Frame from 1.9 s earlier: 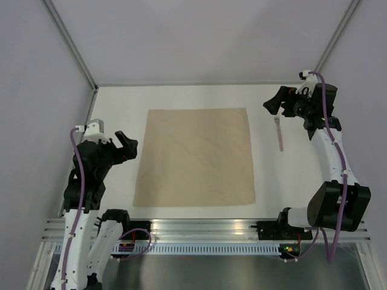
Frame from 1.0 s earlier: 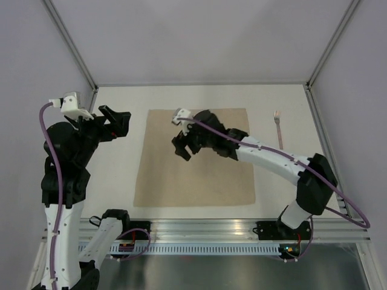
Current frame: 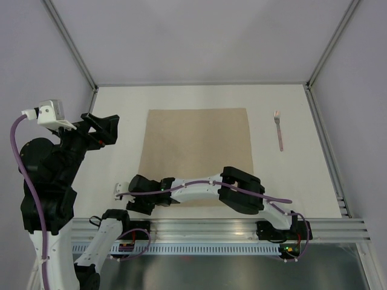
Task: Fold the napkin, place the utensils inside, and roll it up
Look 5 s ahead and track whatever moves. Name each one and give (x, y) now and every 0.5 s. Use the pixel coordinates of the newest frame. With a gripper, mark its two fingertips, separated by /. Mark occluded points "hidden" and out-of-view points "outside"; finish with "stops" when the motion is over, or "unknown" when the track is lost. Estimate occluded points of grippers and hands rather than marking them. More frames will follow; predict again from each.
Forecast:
beige cloth napkin: (196, 158) (195, 159) (195, 159) (195, 158) (193, 159) (197, 155) (201, 152) (205, 149) (207, 147) (209, 146) (210, 145)
robot's left gripper: (93, 118)/(117, 114) (93, 120)/(117, 116) (94, 121)/(117, 116) (94, 121)/(118, 117) (95, 121)/(118, 117) (102, 119)/(124, 114) (110, 116)/(132, 113) (116, 115)/(137, 112) (119, 115)/(139, 112) (120, 114)/(140, 111) (122, 113)/(142, 111)
robot's right gripper: (140, 210)/(142, 200) (140, 206)/(140, 203) (141, 201)/(141, 201) (136, 197)/(136, 197) (133, 190)/(133, 190) (151, 161)/(151, 161) (174, 133)/(174, 133) (196, 121)/(196, 121) (209, 115)/(209, 115) (217, 112)/(217, 112) (225, 109)/(225, 109)

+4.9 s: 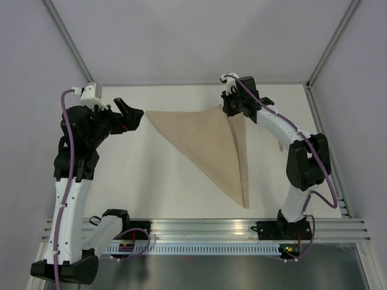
robot's left gripper: (122, 113)/(142, 111) (123, 113)/(142, 110) (123, 113)/(143, 110) (124, 113)/(143, 110) (125, 113)/(144, 110) (126, 113)/(145, 110) (128, 116)/(146, 113) (129, 120)/(147, 117) (130, 122)/(148, 120) (132, 127)/(150, 126) (133, 127)/(150, 127)
robot's right gripper: (224, 109)/(224, 109) (228, 108)/(228, 108) (231, 106)/(231, 106) (233, 105)/(233, 105) (234, 105)/(234, 105) (235, 104)/(235, 104) (235, 108)/(235, 108) (238, 114)/(240, 113) (261, 109)/(269, 109) (276, 128)/(284, 128) (279, 132)/(282, 132)

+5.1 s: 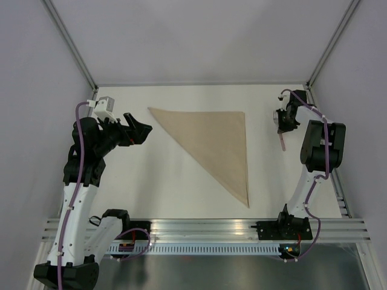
fork with pink handle: (279, 131) (260, 131) (215, 129) (195, 148) stops
robot's left gripper: (133, 127)/(150, 127) (133, 127)/(151, 126) (128, 120)/(147, 119) (126, 121)/(145, 120) (125, 122)/(144, 121) (125, 123)/(144, 121) (125, 123)/(144, 121) (126, 123)/(144, 121) (128, 122)/(146, 121) (185, 140)/(202, 151) (224, 179)/(234, 198)
robot's right gripper: (280, 132)/(281, 132) (269, 121)/(269, 121) (214, 130)/(214, 130) (195, 148)/(195, 148) (194, 150)/(194, 150) (193, 149)/(193, 149) (195, 149)/(195, 149) (195, 150)/(196, 149) (190, 147)/(196, 143) (242, 98)/(249, 97) (267, 107)/(273, 108)

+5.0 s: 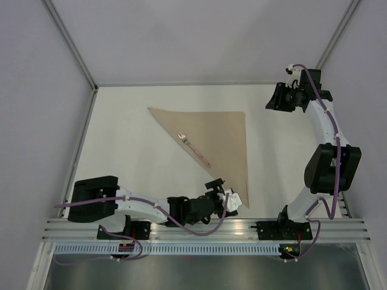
beige cloth napkin: (212, 144) (212, 144) (212, 144) (212, 144) (213, 144) (213, 143) (210, 138) (207, 135) stops
robot's left gripper: (226, 181)/(235, 200) (239, 196)/(244, 214) (245, 200)/(248, 213) (247, 201)/(249, 208) (249, 204)/(249, 204) (251, 195)/(251, 195) (222, 148)/(222, 148) (197, 136)/(197, 136) (187, 132)/(187, 132) (184, 132)/(184, 132) (182, 134)/(182, 134)

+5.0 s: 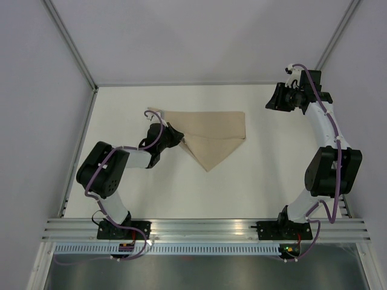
robot's left gripper: (183, 134)/(183, 134) (175, 134)/(182, 131) (147, 117)/(154, 111) (150, 119)/(156, 114) (154, 114)/(155, 113) (153, 118)/(153, 118) (153, 112)/(153, 112) (194, 129)/(194, 129) (205, 149)/(205, 149) (207, 158)/(207, 158) (207, 160)/(208, 162)
robot's right gripper: (267, 106)/(272, 107) (267, 106)/(272, 107) (266, 106)/(271, 107) (264, 106)/(269, 107) (264, 107)/(269, 108) (263, 107)/(267, 108) (257, 109)/(262, 109) (250, 111)/(254, 111) (247, 112)/(252, 111) (245, 114)/(250, 113) (243, 115)/(248, 114)

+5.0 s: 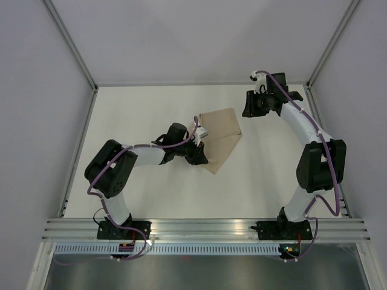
robot's left gripper: (206, 160)/(208, 162) (210, 165)/(212, 167) (211, 165)/(214, 168) (186, 112)/(190, 113) (180, 128)/(180, 128) (180, 141)/(180, 141) (179, 151)/(179, 151) (168, 136)/(173, 136) (157, 125)/(164, 124) (154, 128)/(162, 127) (156, 130)/(164, 129)
robot's right gripper: (243, 115)/(248, 114) (241, 116)/(246, 115) (239, 118)/(244, 117) (242, 135)/(246, 134) (235, 149)/(239, 147) (232, 142)/(236, 141) (229, 133)/(232, 132) (233, 134)/(240, 131) (227, 141)/(231, 134) (214, 154)/(216, 146) (209, 162)/(210, 151)

